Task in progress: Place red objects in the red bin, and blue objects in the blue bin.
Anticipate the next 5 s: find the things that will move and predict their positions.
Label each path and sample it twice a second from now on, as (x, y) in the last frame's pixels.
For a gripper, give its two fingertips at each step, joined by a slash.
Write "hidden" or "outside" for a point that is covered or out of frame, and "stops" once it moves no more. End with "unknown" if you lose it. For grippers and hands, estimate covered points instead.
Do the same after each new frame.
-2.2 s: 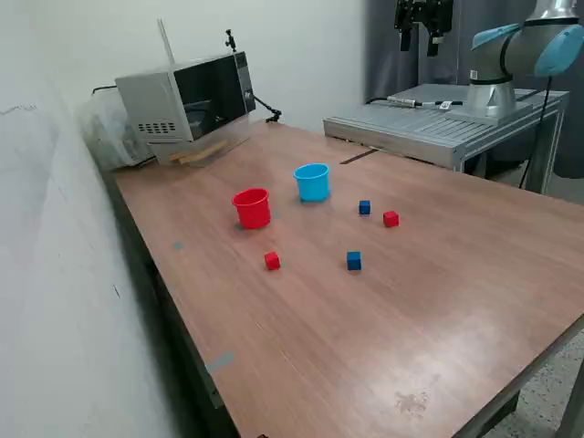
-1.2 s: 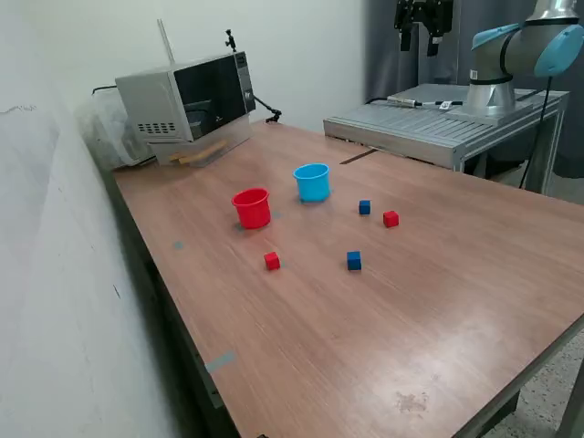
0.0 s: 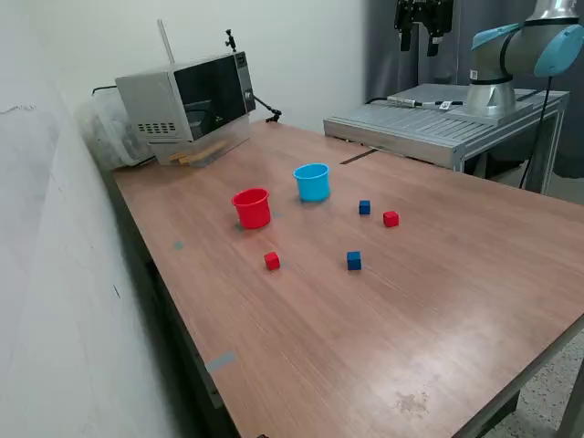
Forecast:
gripper: (406, 51)/(431, 56) (406, 51)/(430, 56) (406, 51)/(431, 56) (407, 51)/(432, 56) (403, 52)/(431, 56) (376, 51)/(407, 54) (366, 81)/(397, 79) (359, 118)/(378, 122) (346, 144)/(355, 155) (363, 164)/(373, 178) (379, 176)/(393, 190)

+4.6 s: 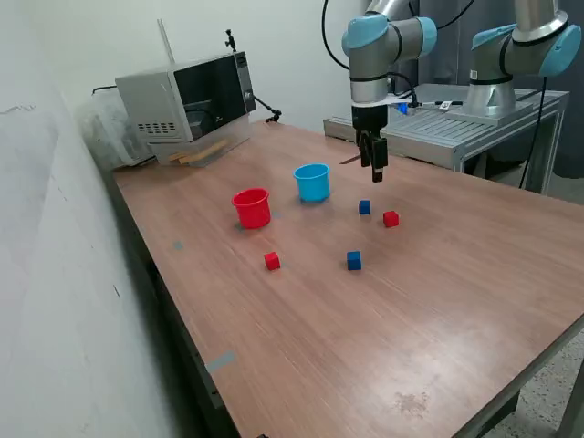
blue cube: (364, 207) (364, 207) (364, 207) (364, 207) (364, 207) (364, 207) (364, 207) (364, 206) (356, 189) (350, 166) (351, 148)
gripper: (367, 166)/(378, 181) (380, 178)/(394, 193) (377, 184)/(390, 199) (375, 183)/(381, 200) (368, 182)/(368, 200) (368, 188)/(367, 206) (369, 201)/(369, 208) (368, 207)/(368, 207) (361, 196)/(361, 196) (351, 164)/(351, 164) (354, 148)/(354, 148)

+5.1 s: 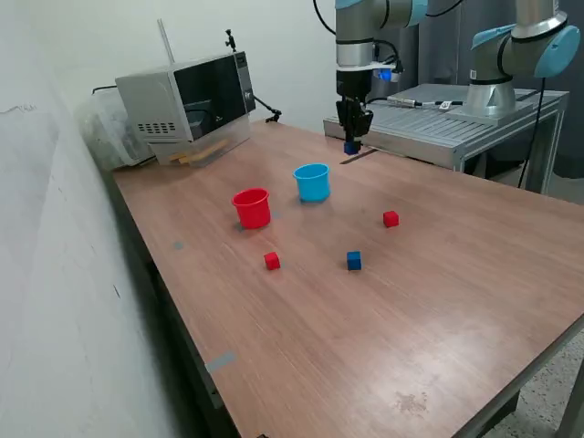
blue cube: (351, 147) (337, 150) (321, 151) hidden hidden hidden hidden hidden hidden hidden hidden
gripper: (354, 148)/(354, 148) (339, 150)/(339, 150) (323, 153)/(323, 153) (313, 151)/(326, 157) (304, 146)/(324, 155) (332, 145)/(351, 155) (374, 141)/(400, 151) (396, 152)/(425, 161) (400, 181)/(426, 193) (399, 194)/(423, 207) (399, 201)/(422, 215)

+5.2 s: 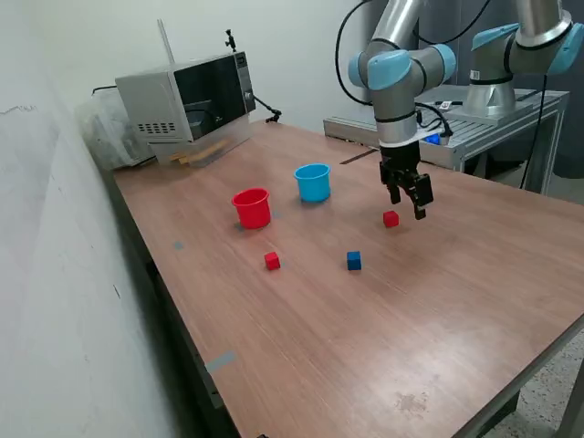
red cube: (391, 219) (391, 219) (391, 219) (390, 219) (385, 217) (367, 199) (341, 172) (300, 157) (263, 161) (250, 170) (249, 182)
gripper: (399, 203)/(422, 218) (396, 205)/(419, 219) (393, 208)/(416, 223) (394, 217)/(402, 223) (388, 219)/(388, 219) (371, 201)/(371, 201) (345, 172)/(345, 172) (302, 155)/(302, 155) (262, 162)/(262, 162) (248, 172)/(248, 172) (250, 183)/(250, 183)

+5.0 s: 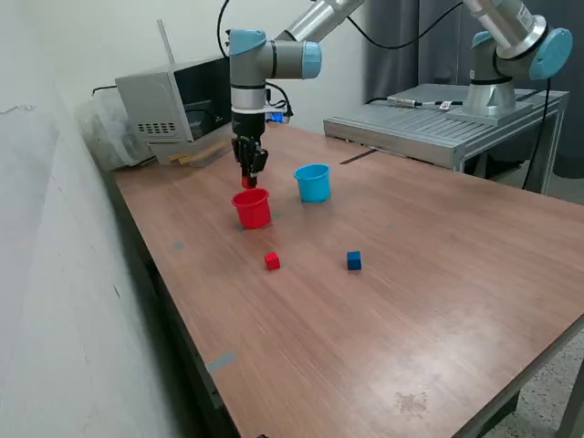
gripper: (250, 183)/(250, 183) (241, 174)/(258, 186) (248, 173)/(263, 186) (277, 178)/(293, 192) (280, 195)/(298, 212) (276, 222)/(296, 242) (269, 240)/(289, 262) (259, 240)/(275, 261) (256, 240)/(271, 261) (259, 243)/(274, 263) (270, 260)/(270, 260)

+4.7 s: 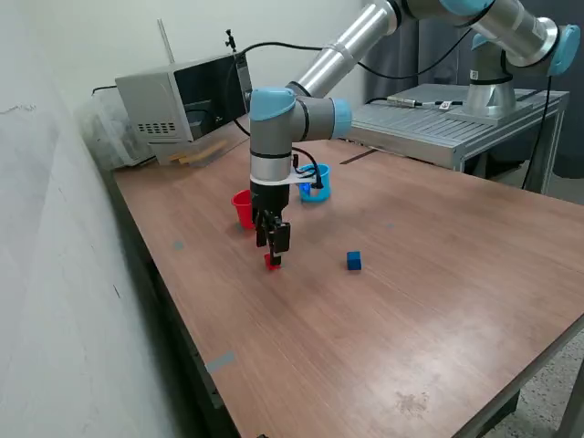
red cube: (272, 261) (266, 245) (261, 229) (256, 209) (255, 188) (248, 181) hidden hidden hidden hidden hidden
gripper: (261, 244)/(277, 265) (270, 260)/(270, 260) (265, 253)/(265, 253) (255, 210)/(255, 210) (256, 189)/(256, 189) (247, 180)/(247, 180) (245, 181)/(245, 181) (239, 168)/(251, 184) (276, 163)/(309, 172) (367, 157)/(412, 151) (415, 177)/(459, 166)

